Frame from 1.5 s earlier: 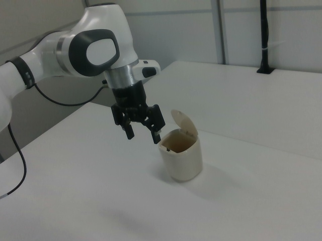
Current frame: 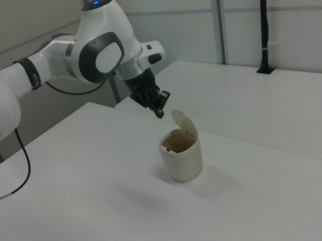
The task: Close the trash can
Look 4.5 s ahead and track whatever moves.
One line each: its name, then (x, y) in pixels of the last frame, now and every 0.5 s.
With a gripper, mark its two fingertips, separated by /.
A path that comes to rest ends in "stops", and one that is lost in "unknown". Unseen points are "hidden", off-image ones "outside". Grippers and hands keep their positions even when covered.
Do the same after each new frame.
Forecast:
cream trash can lid: (184, 124) (184, 124) (184, 124) (181, 131) (179, 139) stops
gripper: (162, 117)/(162, 117) (189, 105)/(189, 105) (188, 110)/(188, 110) (181, 127)/(181, 127) (172, 144)/(172, 144) (172, 145)/(171, 145) (153, 137)/(153, 137) (151, 138)/(147, 137) (160, 139)/(143, 136) (160, 139)/(136, 134)

